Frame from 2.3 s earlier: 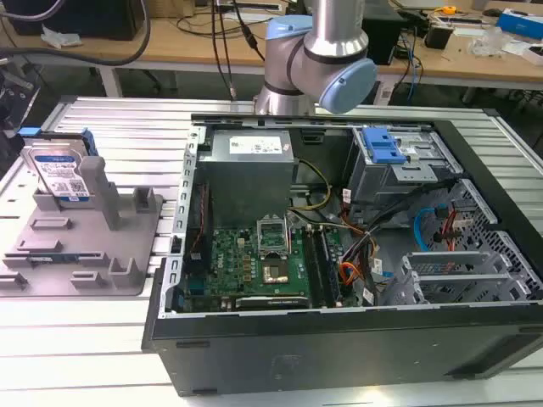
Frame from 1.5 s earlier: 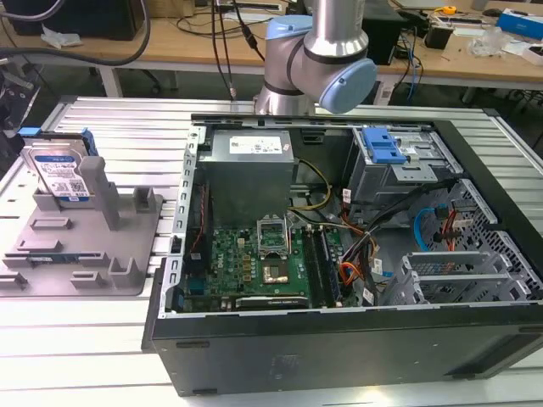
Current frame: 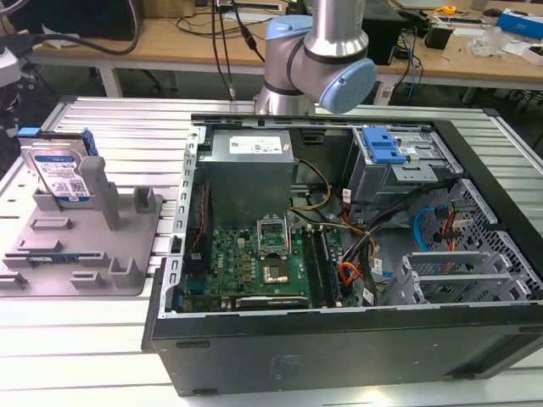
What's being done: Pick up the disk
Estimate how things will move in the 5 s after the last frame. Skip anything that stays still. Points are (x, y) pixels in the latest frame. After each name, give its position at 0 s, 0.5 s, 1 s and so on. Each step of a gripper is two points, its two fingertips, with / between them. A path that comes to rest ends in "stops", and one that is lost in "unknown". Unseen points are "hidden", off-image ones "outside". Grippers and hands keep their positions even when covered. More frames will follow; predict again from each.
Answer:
gripper: (8, 151)/(19, 141) (12, 153)/(20, 139) (22, 151)/(23, 137) (29, 148)/(24, 134) (32, 145)/(24, 132) (31, 145)/(23, 132) stops

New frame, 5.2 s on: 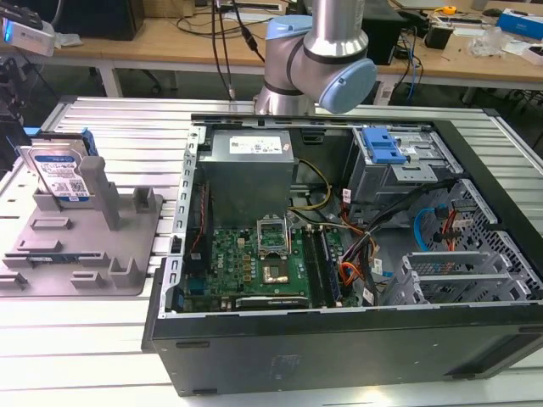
gripper: (27, 145)/(19, 134) (29, 137)/(25, 126) (25, 132)/(31, 117) (19, 131)/(33, 112) (16, 133)/(32, 112) (12, 134)/(30, 113) (13, 136)/(31, 114) (15, 138)/(33, 116) (16, 139)/(34, 117) (18, 140)/(35, 119) (19, 142)/(36, 121)

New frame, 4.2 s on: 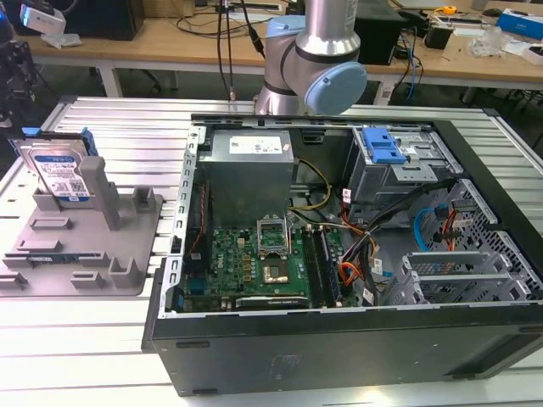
gripper: (17, 139)/(35, 118) (18, 141)/(36, 120) (20, 143)/(37, 122) (21, 145)/(38, 123) (22, 147)/(39, 125) (23, 149)/(40, 127) (23, 150)/(40, 129) (24, 152)/(41, 131) (25, 153)/(41, 133) (25, 154)/(42, 136) (29, 154)/(38, 142)

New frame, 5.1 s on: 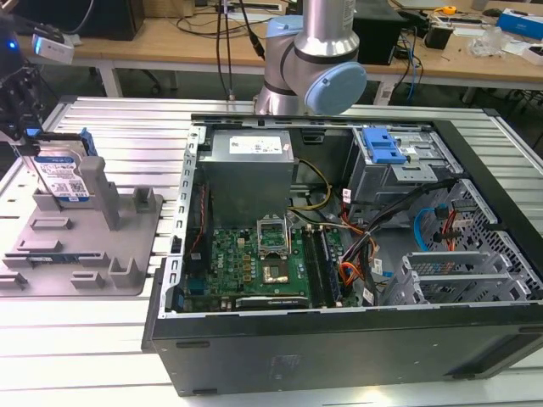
hard disk in blue caddy: (59, 170) (59, 170) (59, 170) (59, 170) (57, 166) (55, 162) (53, 158) (51, 154) (45, 140) (36, 122) (27, 100)
gripper: (30, 154)/(37, 143) (31, 155)/(37, 145) (32, 156)/(38, 146) (32, 157)/(38, 147) (30, 152)/(36, 142) (27, 148)/(33, 138) (24, 144)/(31, 133) (22, 139)/(29, 129) (13, 123)/(21, 113) outside outside

